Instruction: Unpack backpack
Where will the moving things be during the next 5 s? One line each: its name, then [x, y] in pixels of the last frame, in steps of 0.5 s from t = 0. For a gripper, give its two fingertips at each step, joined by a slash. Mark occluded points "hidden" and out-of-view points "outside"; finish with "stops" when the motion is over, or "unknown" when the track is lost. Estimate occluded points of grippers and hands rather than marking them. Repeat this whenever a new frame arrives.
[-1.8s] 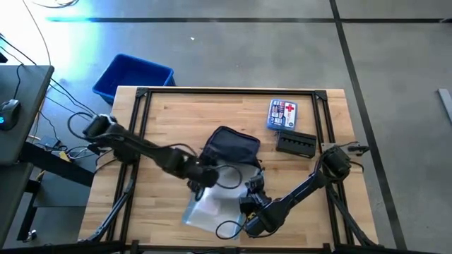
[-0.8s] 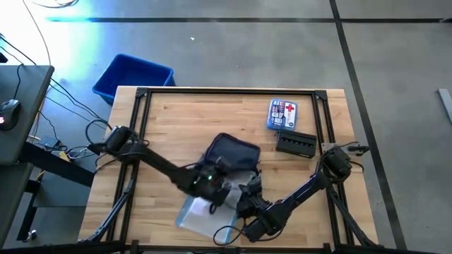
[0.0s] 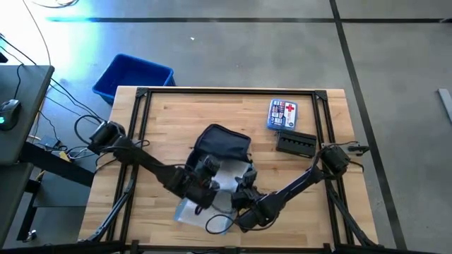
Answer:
dark navy backpack: [218, 163] [218, 163] [218, 162] [218, 162] [217, 161] [217, 160] [213, 169] [210, 171] [201, 168] [195, 165] [197, 164]
translucent zip pouch with blue edge: [213, 195] [211, 195] [211, 195] [211, 195] [210, 195] [210, 195] [203, 200] [197, 201] [196, 196] [196, 191] [197, 190]
robot's left gripper: [219, 166]/[218, 168] [224, 149]/[220, 156] [221, 150]/[218, 156] [222, 155]/[218, 161] [222, 142]/[218, 148] [222, 142]/[222, 143] [223, 157]/[223, 157] [220, 169]/[220, 169] [215, 171]/[215, 171] [210, 185]/[210, 185] [199, 175]/[199, 175]
robot's right gripper: [235, 178]/[235, 178] [235, 180]/[235, 180] [235, 180]/[235, 180] [235, 180]/[235, 180] [235, 180]/[235, 180] [234, 180]/[234, 180] [224, 180]/[224, 180] [214, 179]/[214, 179] [209, 180]/[209, 180] [214, 168]/[214, 168] [218, 170]/[218, 166]

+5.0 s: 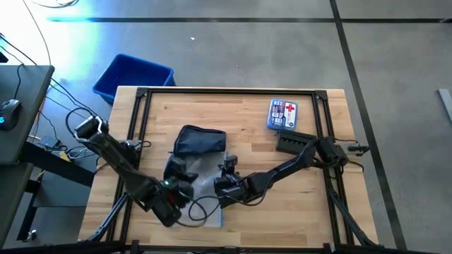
dark navy backpack: [197, 164] [198, 164] [201, 166] [210, 174] [215, 176] [218, 174] [220, 174] [220, 170] [217, 161] [214, 150] [214, 145]
translucent zip pouch with blue edge: [197, 190] [197, 190] [201, 191] [217, 200] [224, 204] [226, 203] [227, 203] [227, 196] [224, 182] [221, 168] [219, 157]
robot's left gripper: [199, 175]/[199, 175] [181, 181]/[181, 183] [171, 183]/[172, 185] [190, 208]/[189, 210] [193, 210]/[192, 212] [197, 202]/[197, 204] [198, 200]/[198, 202] [202, 195]/[202, 197] [200, 179]/[200, 181] [197, 178]/[198, 180] [195, 192]/[195, 194]
robot's right gripper: [218, 170]/[218, 166] [231, 184]/[232, 173] [212, 225]/[210, 214] [214, 195]/[215, 186] [239, 235]/[235, 228] [246, 243]/[242, 237] [248, 242]/[241, 235] [239, 222]/[233, 214] [228, 197]/[226, 191] [226, 189]/[225, 185] [221, 160]/[221, 160]

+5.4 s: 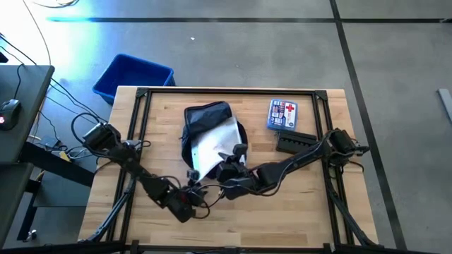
dark navy backpack: [213, 140] [221, 138] [229, 135] [228, 142] [225, 153] [224, 150] [235, 146] [241, 150] [239, 159] [236, 165] [241, 165]
translucent zip pouch with blue edge: [218, 147] [222, 147] [227, 146] [226, 152] [223, 160] [222, 158] [230, 157] [235, 161] [236, 168] [234, 176] [239, 175]
robot's left gripper: [208, 188]/[208, 191] [213, 164]/[213, 170] [213, 163]/[213, 166] [214, 173]/[214, 173] [216, 195]/[216, 196] [222, 188]/[221, 195] [222, 173]/[222, 181] [221, 181]/[220, 181] [221, 197]/[221, 197] [218, 196]/[218, 196] [213, 200]/[213, 200]
robot's right gripper: [219, 153]/[219, 153] [218, 154]/[218, 154] [218, 156]/[218, 156] [220, 160]/[220, 160] [220, 164]/[220, 164] [220, 165]/[220, 165] [220, 166]/[220, 166] [221, 167]/[221, 167] [221, 160]/[221, 160] [224, 179]/[224, 179] [227, 179]/[227, 179]

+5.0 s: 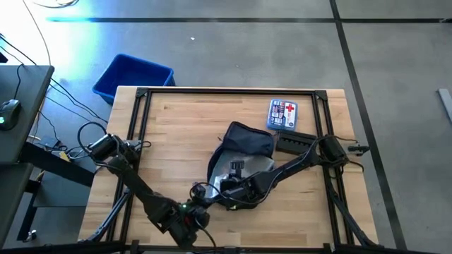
dark navy backpack: [241, 165] [242, 166] [243, 169] [244, 171] [244, 172] [237, 171] [227, 169] [219, 173] [211, 179] [204, 184] [207, 182]
translucent zip pouch with blue edge: [239, 175] [240, 176] [242, 180] [243, 182] [243, 183] [238, 181] [230, 178] [224, 177] [216, 182] [210, 186] [212, 189]
robot's left gripper: [214, 200]/[214, 200] [201, 184]/[201, 186] [206, 194]/[202, 198] [209, 200]/[208, 200] [219, 193]/[215, 198] [217, 193]/[216, 194] [213, 206]/[213, 206] [219, 214]/[219, 214] [216, 219]/[216, 219] [214, 217]/[214, 217] [205, 215]/[205, 215]
robot's right gripper: [227, 179]/[227, 179] [228, 182]/[228, 182] [232, 187]/[232, 187] [233, 189]/[233, 189] [232, 190]/[232, 190] [232, 189]/[232, 189] [226, 184]/[226, 184] [225, 181]/[225, 181] [219, 191]/[219, 191] [215, 199]/[214, 195] [221, 214]/[217, 201]

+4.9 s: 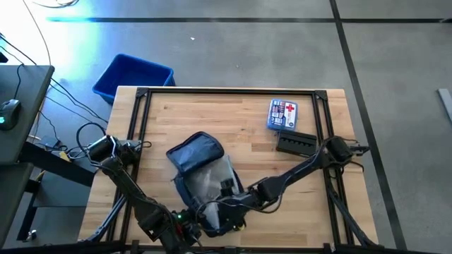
dark navy backpack: [206, 183] [210, 181] [207, 179] [198, 177] [192, 178] [195, 177] [203, 178] [210, 178] [213, 179] stops
translucent zip pouch with blue edge: [212, 189] [213, 189] [210, 188] [202, 186] [195, 188] [195, 186] [199, 187] [203, 187] stops
robot's left gripper: [206, 216]/[206, 216] [194, 216]/[194, 216] [182, 208]/[182, 208] [168, 199]/[168, 199] [159, 194]/[159, 195] [166, 189]/[166, 191] [180, 174]/[182, 179] [168, 175]/[170, 183] [167, 183]/[169, 191] [176, 206]/[176, 211] [206, 204]/[206, 204]
robot's right gripper: [219, 214]/[216, 200] [242, 217]/[239, 204] [235, 207]/[232, 198] [237, 189]/[236, 182] [219, 197]/[216, 191] [216, 198]/[215, 198] [225, 213]/[225, 213] [223, 205]/[223, 205] stops

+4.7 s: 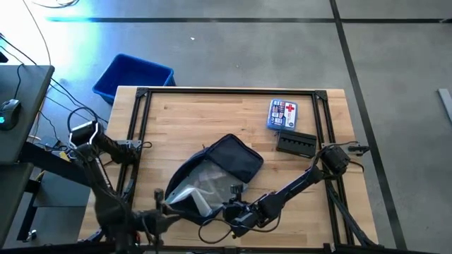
dark navy backpack: [213, 179] [215, 179] [213, 180] [213, 180] [213, 179] [214, 180] [215, 181] [206, 175] stops
robot's left gripper: [185, 213]/[185, 214] [215, 203]/[215, 203] [206, 221]/[206, 221] [193, 212]/[193, 212] [183, 207]/[183, 207] [192, 205]/[192, 205] [170, 196]/[170, 196] [183, 204]/[183, 204] [206, 231]/[206, 231] [211, 218]/[211, 218] [211, 204]/[211, 204]
robot's right gripper: [223, 204]/[223, 204] [223, 204]/[223, 204] [223, 204]/[223, 204] [224, 203]/[224, 203] [223, 203]/[223, 203] [222, 208]/[222, 208] [221, 208]/[221, 208] [212, 203]/[212, 201] [214, 209]/[214, 197] [244, 193]/[239, 187] [237, 167]/[236, 166]

